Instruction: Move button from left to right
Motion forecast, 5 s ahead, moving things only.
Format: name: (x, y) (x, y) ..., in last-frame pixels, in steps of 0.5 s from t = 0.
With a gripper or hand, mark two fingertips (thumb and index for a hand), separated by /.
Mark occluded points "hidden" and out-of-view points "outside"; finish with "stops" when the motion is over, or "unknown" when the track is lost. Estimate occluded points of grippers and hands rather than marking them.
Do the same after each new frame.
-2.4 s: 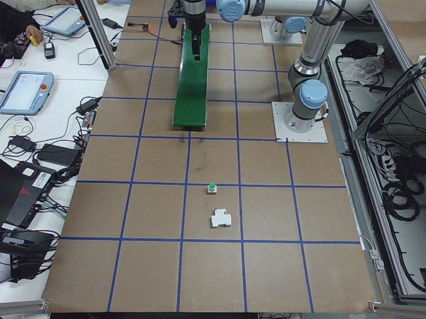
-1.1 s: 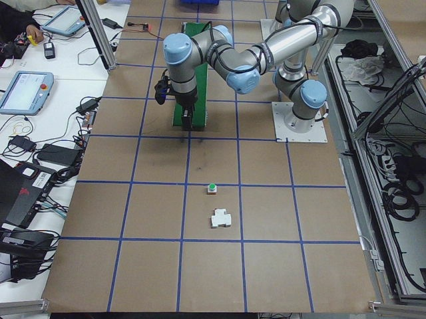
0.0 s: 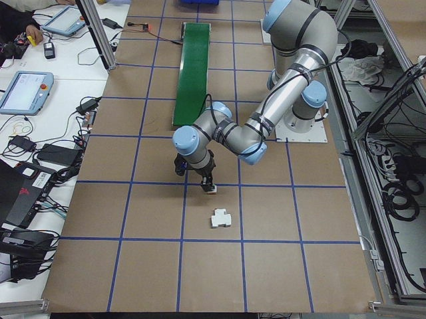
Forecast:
green push button with white base: (212, 189) (212, 189) (212, 189) (212, 189) (211, 190) (210, 189) (210, 183) (205, 167) (190, 129) (188, 121) (186, 114)
robot's left gripper: (212, 187)/(213, 167) (213, 194)/(214, 175) (213, 196)/(214, 177) (214, 197)/(215, 179) (214, 195)/(215, 182) (215, 189)/(215, 189) (216, 187)/(216, 187) (208, 168)/(208, 168) (194, 131)/(194, 131) (190, 110)/(190, 110) (189, 111)/(189, 111)

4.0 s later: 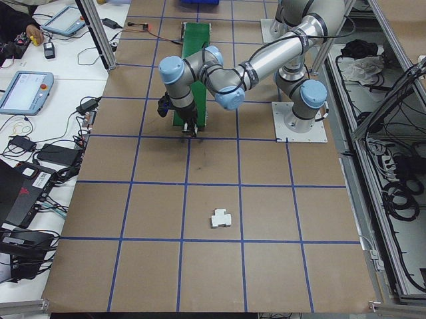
green push button with white base: (190, 129) (188, 121) (186, 114) (185, 109) (187, 110) (188, 104) (189, 99) (190, 92) (191, 84) (192, 75) (192, 68)
robot's left gripper: (195, 133)/(195, 133) (190, 111)/(190, 111) (189, 111)/(189, 111) (190, 112)/(190, 112) (191, 115)/(191, 113) (189, 120)/(190, 105) (197, 101)/(195, 86) (195, 80)/(192, 66) (195, 71)/(192, 58) (193, 69)/(190, 55) (191, 69)/(188, 55)
robot's right gripper: outside outside outside outside outside outside outside outside outside (191, 13)/(191, 5) (189, 28)/(192, 22)

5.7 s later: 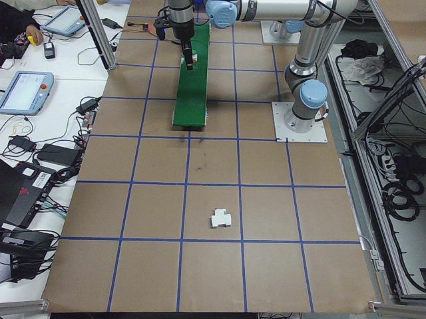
green push button with white base: (193, 57) (194, 50) (194, 43) hidden hidden hidden hidden hidden hidden hidden hidden
robot's right gripper: (187, 38)/(191, 34) (188, 42)/(192, 38) (194, 45)/(195, 43) (196, 43)/(196, 43) (193, 33)/(193, 33) (190, 4)/(190, 4) outside outside outside outside outside

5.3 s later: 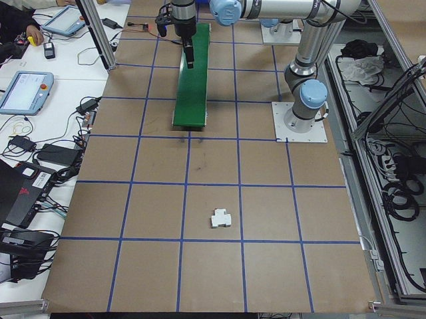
human hand: (35, 39)/(37, 44) (35, 39)/(37, 44) (35, 39)/(37, 44) (35, 39)/(37, 44) (35, 39)/(37, 44) (35, 39)/(37, 44) (35, 39)/(37, 43) (35, 39)/(37, 43) (35, 38)/(37, 43) (32, 32)/(38, 35) outside

